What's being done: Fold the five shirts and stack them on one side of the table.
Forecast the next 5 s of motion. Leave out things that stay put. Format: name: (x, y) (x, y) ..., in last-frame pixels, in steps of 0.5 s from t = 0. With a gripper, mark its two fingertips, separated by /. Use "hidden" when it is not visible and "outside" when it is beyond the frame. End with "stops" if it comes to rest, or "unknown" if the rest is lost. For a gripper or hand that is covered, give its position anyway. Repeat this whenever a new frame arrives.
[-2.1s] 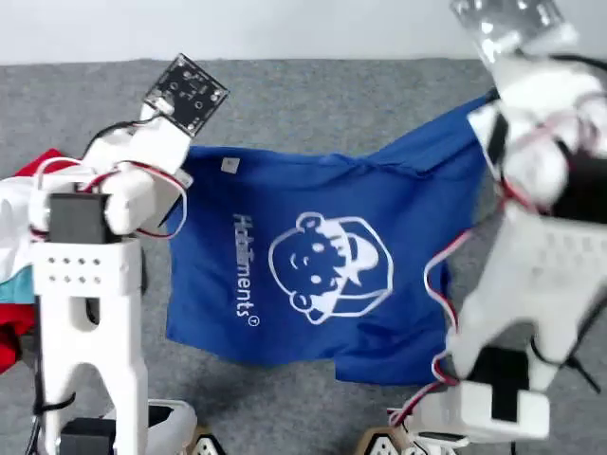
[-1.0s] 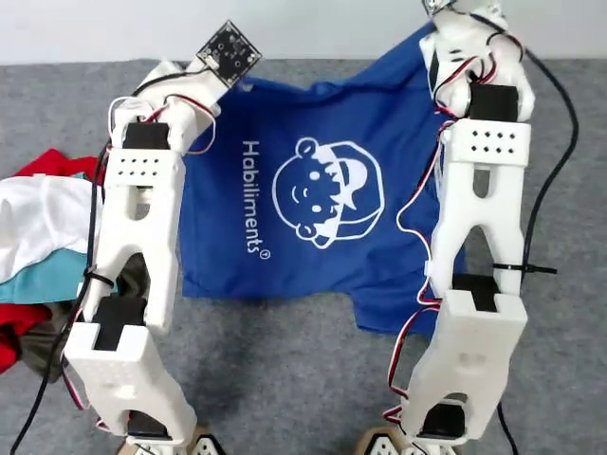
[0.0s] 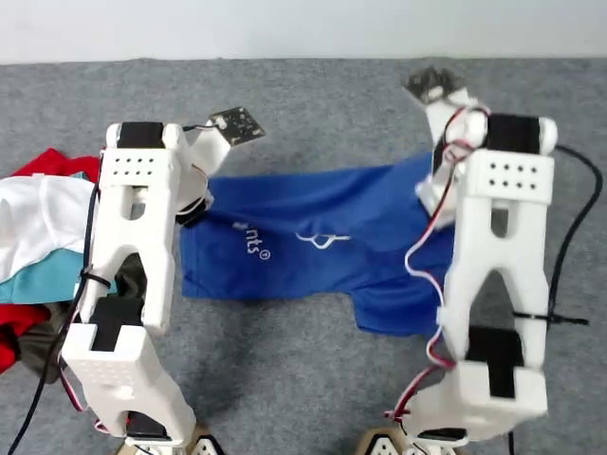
left gripper: (199, 222)/(204, 225) (199, 234)/(204, 237) (199, 246)/(204, 249) (185, 247)/(197, 258) (177, 238)/(193, 251) (181, 238)/(197, 246) (187, 240)/(203, 247) (257, 261)/(268, 271) (349, 294)/(357, 310) (390, 320)/(396, 337) (393, 316)/(398, 329)
right gripper: (443, 217)/(437, 220) (442, 255)/(436, 258) (441, 294)/(436, 297) (446, 307)/(433, 314) (451, 278)/(432, 287) (436, 277)/(421, 286) (444, 266)/(431, 274) (524, 257)/(508, 258) (588, 275)/(572, 270) (605, 288)/(590, 282) (605, 288)/(590, 282)

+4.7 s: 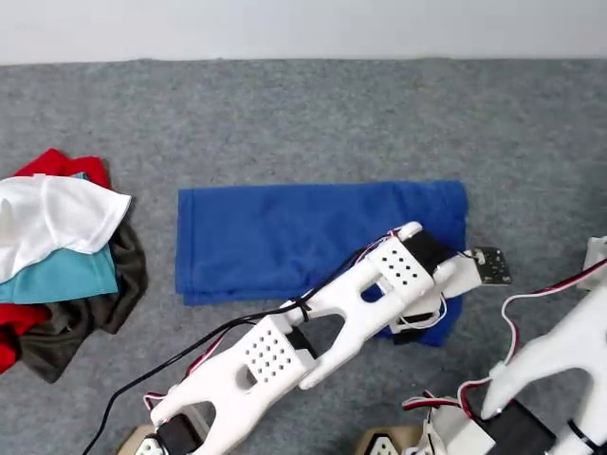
blue T-shirt: (327, 248) (325, 245) (323, 241) (321, 238) stops
left gripper: (392, 328)/(396, 343) (394, 308)/(398, 320) (396, 289)/(400, 297) (398, 269)/(402, 274) (394, 254)/(397, 259) (389, 239)/(393, 244) (370, 230)/(374, 235) (355, 220)/(360, 225) (364, 220)/(370, 230) (381, 230)/(391, 246) (341, 231)/(354, 243)

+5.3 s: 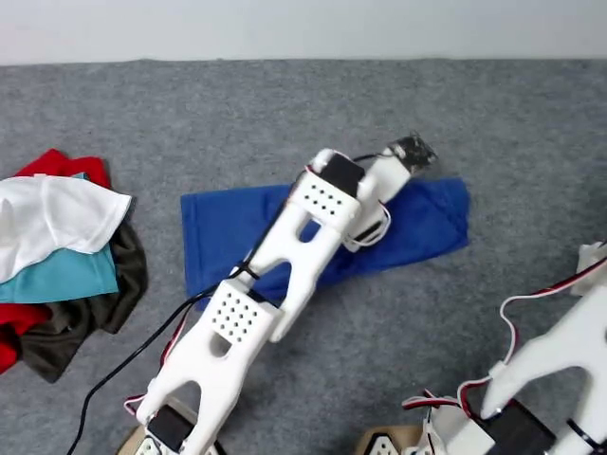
left gripper: (343, 240)/(355, 249) (357, 252)/(366, 261) (326, 243)/(338, 250) (321, 237)/(333, 244) (322, 231)/(334, 238) (328, 236)/(340, 243) (334, 240)/(346, 247) (291, 218)/(306, 224) (214, 224)/(236, 231) (191, 242)/(210, 249) (206, 251)/(217, 255)

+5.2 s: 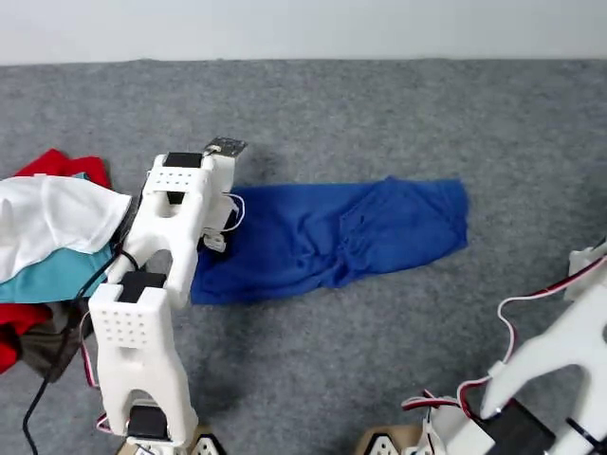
blue T-shirt: (319, 237) (285, 232) (305, 226) (334, 215) (348, 219) (349, 228) (349, 231) stops
left gripper: (212, 254)/(219, 257) (159, 229)/(166, 232) (218, 197)/(225, 200) (303, 203)/(309, 206) (358, 212)/(367, 219) (345, 205)/(363, 212) (354, 244)/(372, 251) (358, 256)/(376, 263) (318, 265)/(337, 269) (256, 273)/(274, 275) (185, 260)/(205, 262)
right gripper: (594, 297)/(579, 291) (594, 297)/(579, 291) (594, 297)/(579, 291) (588, 301)/(573, 295) (586, 302)/(571, 297) (586, 302)/(571, 297) (586, 302)/(571, 297) (586, 302)/(571, 297) (586, 302)/(571, 297) (541, 278)/(525, 274) (466, 236)/(448, 237)

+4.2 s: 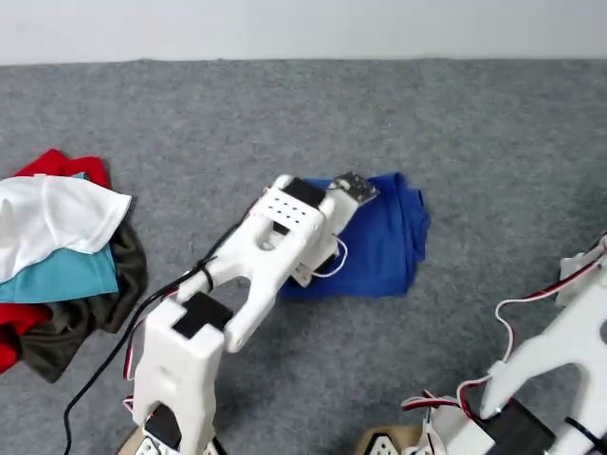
blue T-shirt: (348, 235) (348, 235) (348, 236) (348, 236) (348, 236) (348, 236) (348, 236) (359, 227) (359, 230) stops
left gripper: (298, 281)/(316, 282) (227, 268)/(247, 270) (157, 255)/(178, 257) (122, 258)/(142, 259) (112, 267)/(131, 267) (112, 267)/(131, 267) (112, 267)/(131, 267) (112, 267)/(131, 267) (112, 267)/(131, 267) (117, 274)/(135, 275) (117, 274)/(135, 275)
right gripper: (586, 302)/(571, 297) (511, 261)/(494, 259) (436, 219)/(418, 222) (400, 194)/(382, 199) (393, 183)/(377, 188) (394, 183)/(382, 187) (395, 183)/(388, 186) (415, 169)/(409, 172) (422, 178)/(414, 181) (401, 200)/(384, 203) (402, 229)/(385, 231)

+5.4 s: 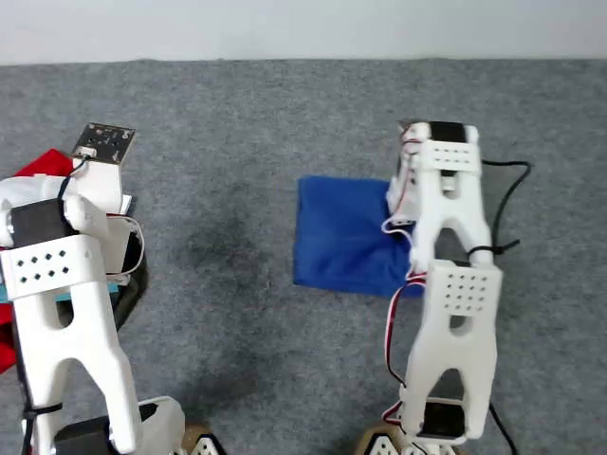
blue T-shirt: (370, 236) (440, 251) (444, 222) (444, 222) (444, 222) (444, 220) (443, 213) (486, 209) (521, 228) (557, 247) (578, 259)
right gripper: (416, 233)/(399, 234) (489, 227)/(473, 225) (487, 188)/(471, 186) (484, 180)/(467, 177) (472, 209)/(454, 207) (464, 226)/(446, 223) (456, 226)/(439, 223) (505, 217)/(487, 213) (521, 215)/(505, 210) (538, 212)/(522, 207) (549, 207)/(533, 202)

